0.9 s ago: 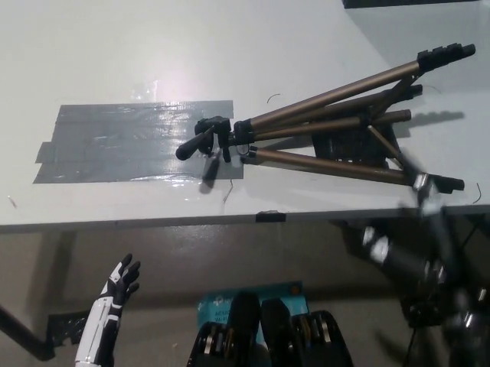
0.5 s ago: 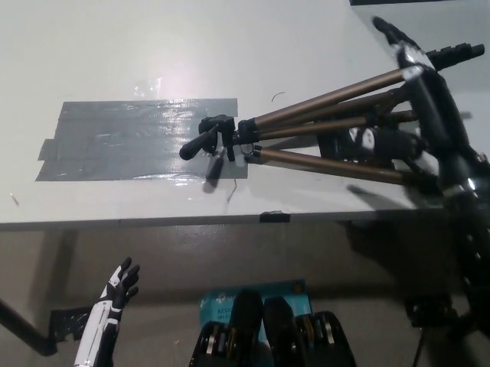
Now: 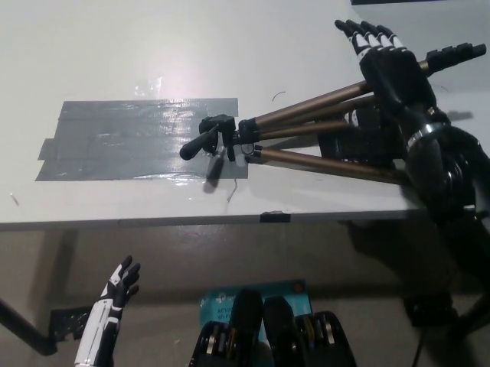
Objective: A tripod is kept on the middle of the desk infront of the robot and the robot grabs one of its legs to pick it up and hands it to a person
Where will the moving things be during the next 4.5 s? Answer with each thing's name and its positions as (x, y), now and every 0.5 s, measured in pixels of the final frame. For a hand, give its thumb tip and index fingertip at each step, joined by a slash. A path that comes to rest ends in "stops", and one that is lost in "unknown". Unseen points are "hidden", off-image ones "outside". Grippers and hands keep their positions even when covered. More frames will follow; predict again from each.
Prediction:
bronze and black tripod: (338, 125) (341, 125) (339, 124) (310, 96) (256, 69) (282, 83) (247, 38) hidden hidden hidden
left robot hand: (138, 287)/(129, 257) (139, 284)/(131, 254) (140, 280)/(132, 250) (142, 268)/(136, 239) (143, 261)/(139, 230) (145, 256)/(145, 227) (147, 255)/(148, 227) (148, 256)/(148, 228) (149, 255)/(149, 227) (150, 261)/(149, 234)
right robot hand: (337, 120)/(337, 23) (358, 110)/(351, 25) (364, 103)/(355, 29) (348, 80)/(341, 1) (308, 46)/(295, 0) (308, 73)/(289, 2) (286, 38)/(277, 0) (283, 101)/(257, 11) (326, 141)/(315, 40) (357, 317)/(368, 219)
human hand: outside outside outside outside (257, 29)/(271, 47) (247, 60)/(270, 66) (230, 2)/(245, 21) outside outside outside

